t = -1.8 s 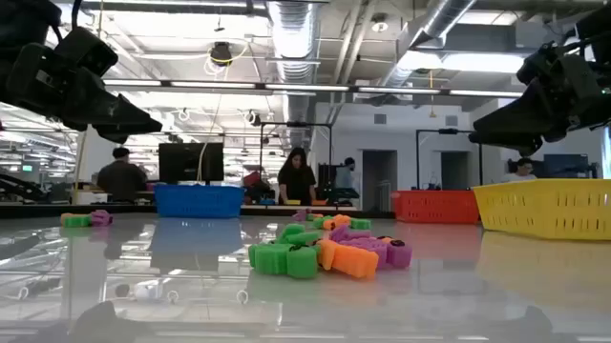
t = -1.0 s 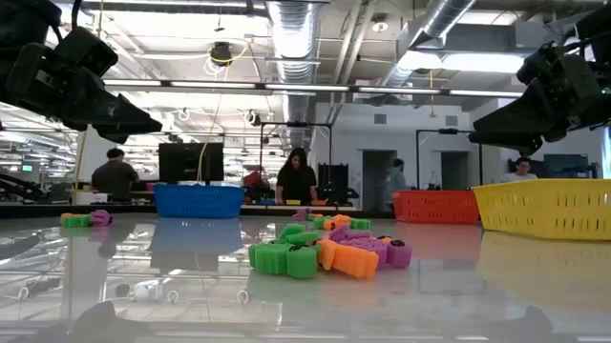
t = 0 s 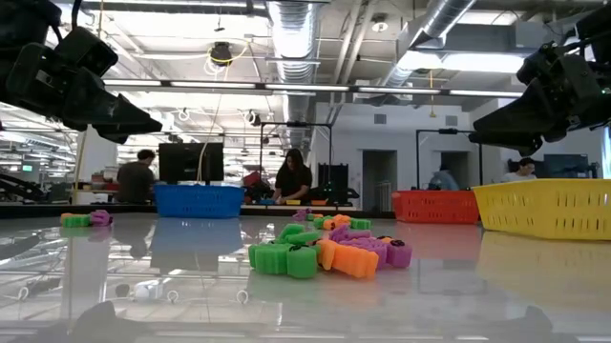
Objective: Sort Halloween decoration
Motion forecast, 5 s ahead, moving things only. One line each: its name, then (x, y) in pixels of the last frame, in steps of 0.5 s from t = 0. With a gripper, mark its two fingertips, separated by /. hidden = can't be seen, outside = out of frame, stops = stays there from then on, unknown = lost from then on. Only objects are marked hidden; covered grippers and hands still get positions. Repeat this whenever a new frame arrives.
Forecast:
purple spider toy: (349, 236) (349, 236) (349, 236) (349, 236) (349, 236) (349, 236) (349, 236) (349, 236) (349, 236) (351, 235) (332, 136)
robot's left gripper: (159, 131)/(148, 125) (159, 131)/(148, 125) (159, 131)/(148, 125) (174, 92)/(170, 78) (177, 58)/(167, 43) (186, 90)/(177, 85) (186, 92)/(177, 87) (179, 107)/(170, 102) stops
robot's right gripper: (473, 136)/(469, 146) (473, 136)/(469, 146) (473, 136)/(469, 146) (463, 112)/(460, 120) (440, 47)/(437, 65) outside/(388, 11) (349, 9)/(349, 52) (317, 168)/(312, 180) (325, 204)/(320, 208) (343, 267)/(339, 262) (289, 106)/(289, 110)

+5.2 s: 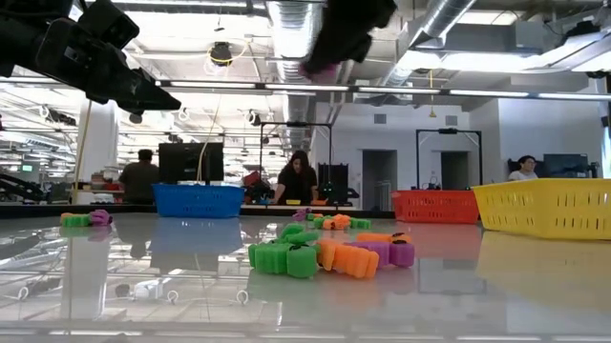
purple spider toy: (320, 71) (403, 111) (428, 152) hidden hidden hidden hidden hidden hidden hidden hidden
robot's left gripper: (180, 107)/(170, 101) (176, 114)/(167, 108) (179, 108)/(171, 100) (178, 110)/(170, 102) (178, 111)/(169, 103) (179, 108)/(170, 99) (183, 96)/(175, 89) (186, 89)/(177, 81) stops
robot's right gripper: (312, 71)/(312, 75) (407, 128)/(408, 129) (423, 179)/(426, 179) (424, 186)/(432, 186) (387, 135)/(395, 143) (417, 54)/(425, 82) outside outside outside outside outside

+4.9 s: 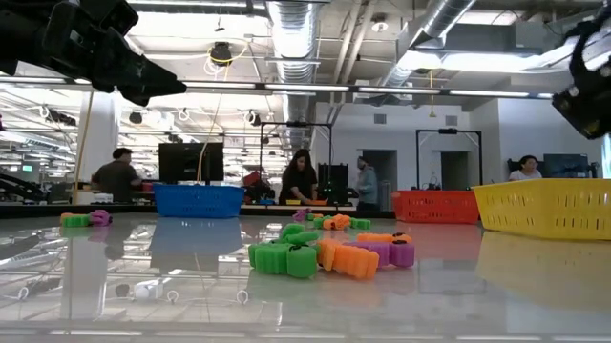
orange spider toy: hidden (607, 185) (392, 137) (251, 105) (200, 148) (197, 172) hidden hidden hidden hidden hidden
robot's left gripper: (186, 90)/(177, 82) (186, 90)/(177, 82) (185, 91)/(176, 84) (184, 107)/(179, 103) (183, 109)/(178, 105) (179, 118)/(174, 113) (178, 120)/(173, 114) (168, 99)/(161, 80) (147, 124)/(143, 107) outside outside
robot's right gripper: outside outside (391, 125)/(391, 129) (253, 110)/(254, 112) (199, 149)/(202, 150) (197, 160)/(206, 164) (223, 130)/(236, 137) (326, 54)/(320, 68) outside/(340, 9) (381, 88)/(370, 96) (372, 82)/(363, 89)

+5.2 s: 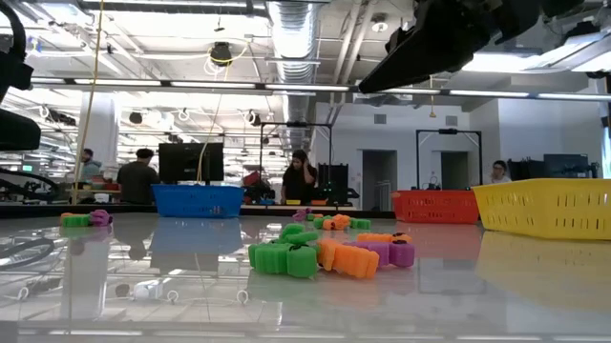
green spider toy: hidden hidden (135, 39) (388, 40) (499, 149) (547, 160) hidden hidden hidden hidden hidden
robot's left gripper: outside outside (160, 59)/(158, 58) (392, 73)/(392, 73) (517, 164)/(518, 164) (542, 175)/(549, 173) (479, 164)/(491, 158) (311, 43)/(307, 29) (216, 63)/(207, 46) (203, 53)/(184, 31) (192, 38)/(165, 13)
robot's right gripper: (369, 77)/(360, 85) (371, 80)/(362, 87) (409, 96)/(397, 103) (438, 65)/(440, 69) (447, 31)/(453, 35) (452, 23)/(457, 28) (452, 23)/(457, 28) (452, 29)/(456, 35) (406, 53)/(396, 67) (352, 146)/(339, 158) (366, 207)/(363, 208)

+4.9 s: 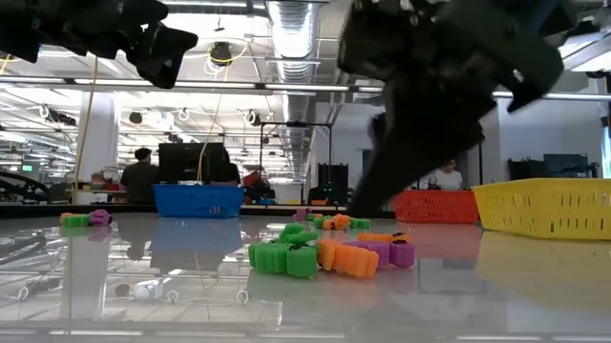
orange spider toy: (384, 241) (384, 241) (384, 241) (364, 205) (301, 121) (217, 98) (206, 144) hidden hidden hidden hidden
robot's left gripper: (194, 40)/(168, 14) (192, 39)/(165, 13) (191, 42)/(164, 18) (191, 45)/(164, 20) (190, 52)/(163, 29) (189, 89)/(169, 71) (149, 147)/(126, 133) (145, 141)/(130, 129) (139, 144)/(123, 132) (142, 143)/(127, 133) (145, 138)/(132, 126)
robot's right gripper: (359, 200)/(353, 204) (375, 209)/(370, 209) (380, 254)/(371, 244) (383, 275)/(379, 269) (276, 96)/(278, 96) (209, 110)/(213, 111) (196, 148)/(200, 149) (206, 156)/(217, 159) (274, 109)/(283, 117) (336, 73)/(329, 88) (342, 189)/(345, 188)

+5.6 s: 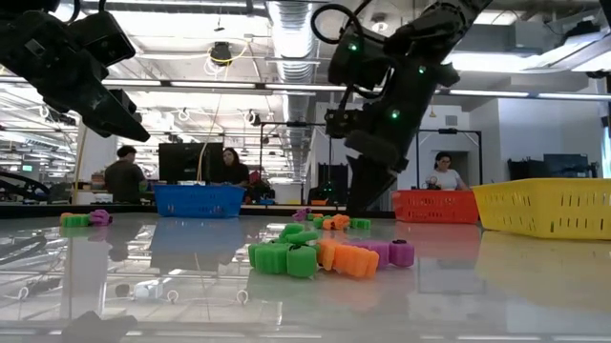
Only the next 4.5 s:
green spider toy: (358, 224) (358, 224) (356, 216) (354, 219) (352, 223) (353, 223) (354, 223) hidden hidden (538, 153)
orange spider toy: (337, 222) (337, 222) (337, 222) (337, 222) (336, 222) (339, 222) (349, 223) (353, 227) stops
robot's left gripper: (147, 138)/(134, 127) (147, 138)/(134, 127) (147, 138)/(134, 127) (151, 139)/(140, 130) (154, 138)/(145, 130) stops
robot's right gripper: (348, 217)/(354, 215) (356, 228)/(360, 226) (356, 224)/(358, 223) (347, 179)/(348, 179) (353, 172)/(355, 170) (349, 198)/(346, 194) (355, 245)/(350, 237) (374, 227)/(373, 225) (453, 127)/(451, 129) (544, 182)/(542, 180)

